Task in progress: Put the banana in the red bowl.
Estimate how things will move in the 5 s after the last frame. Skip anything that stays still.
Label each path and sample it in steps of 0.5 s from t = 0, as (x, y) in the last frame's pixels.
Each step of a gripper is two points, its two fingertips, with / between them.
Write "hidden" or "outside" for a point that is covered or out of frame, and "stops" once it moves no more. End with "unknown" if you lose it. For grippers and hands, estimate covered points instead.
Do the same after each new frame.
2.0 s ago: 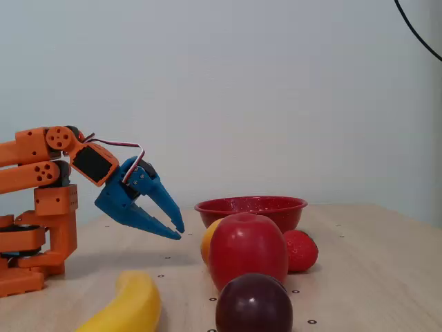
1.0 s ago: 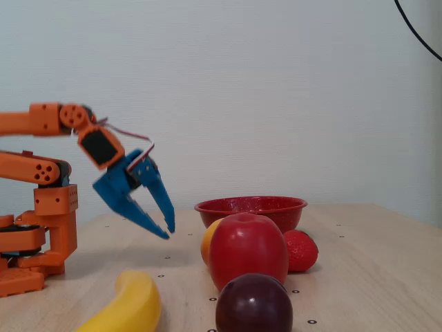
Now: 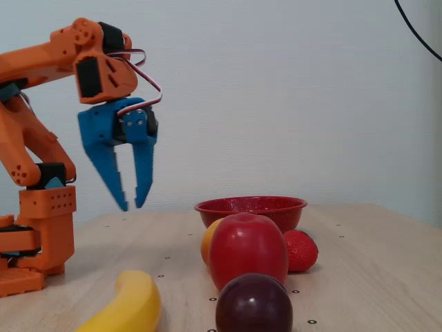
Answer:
blue two-finger gripper: (126, 211)/(138, 207) (76, 237)/(157, 216) (49, 265)/(168, 229) (38, 295)/(174, 246) (29, 327)/(180, 268) (45, 325)/(194, 265) (59, 328)/(204, 270) (63, 329)/(203, 284) (67, 331)/(203, 297) (71, 331)/(194, 311) (77, 331)/(179, 325)

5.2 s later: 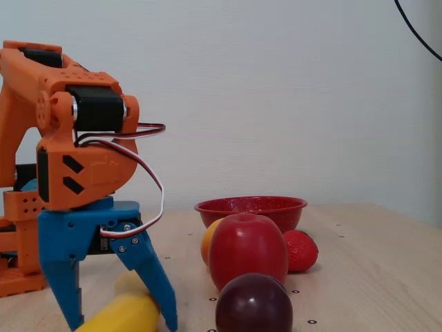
yellow banana: (127, 311) (115, 301) (102, 291) (100, 266) (147, 184) (211, 141) (214, 156) (225, 191) (247, 199) (240, 199) (239, 199)
blue two-finger gripper: (79, 331)/(173, 331) (79, 313)/(161, 316) (80, 295)/(149, 301) (90, 263)/(149, 273) (145, 189)/(199, 196) (203, 163)/(238, 154) (211, 173)/(234, 161) (222, 205)/(240, 193) (228, 204)/(255, 182) (230, 178)/(248, 168) (221, 167)/(232, 160)

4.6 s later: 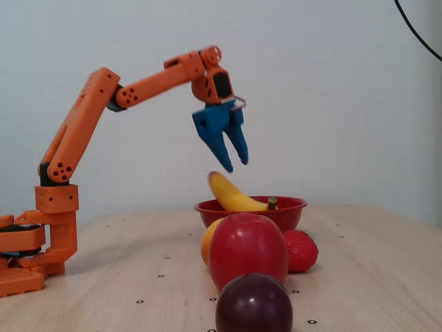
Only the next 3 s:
blue two-finger gripper: (231, 172)/(246, 165) (218, 166)/(228, 159) (205, 168)/(210, 161) (187, 201)/(191, 194) (183, 217)/(186, 210) (181, 228)/(184, 221) (180, 239)/(183, 232)

